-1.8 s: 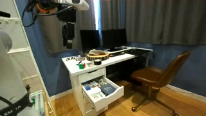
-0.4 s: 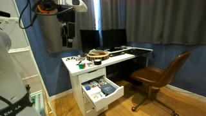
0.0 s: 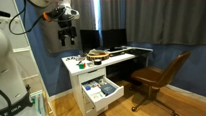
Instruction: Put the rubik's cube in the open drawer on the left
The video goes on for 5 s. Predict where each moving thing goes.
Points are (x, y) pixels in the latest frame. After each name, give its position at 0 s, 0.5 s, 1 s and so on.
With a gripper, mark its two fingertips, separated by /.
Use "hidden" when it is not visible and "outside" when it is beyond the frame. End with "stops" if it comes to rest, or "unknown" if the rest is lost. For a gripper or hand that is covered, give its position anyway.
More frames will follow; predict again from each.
gripper: (73, 45)/(65, 46) (80, 46)/(71, 46) (80, 47)/(72, 47) (81, 47)/(72, 47) (81, 51)/(73, 50) (83, 57)/(75, 57) (84, 60)/(76, 60) (84, 62)/(77, 61) (85, 63)/(77, 63) (85, 64)/(78, 64) (86, 64)/(79, 64)

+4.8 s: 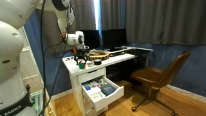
rubik's cube: (82, 66) (82, 63) (83, 60) (84, 60) (85, 67) (86, 70) (86, 71) (90, 76) (90, 80) (90, 80) (91, 83)
gripper: (86, 64)/(78, 64) (85, 65)/(81, 65) (86, 61)/(81, 61) (87, 57)/(82, 57) (88, 66)/(83, 66) (89, 69)/(84, 69) (90, 70)/(84, 71) (93, 74)/(87, 75) (92, 79)/(87, 80) (92, 79)/(87, 80) (93, 80)/(88, 82)

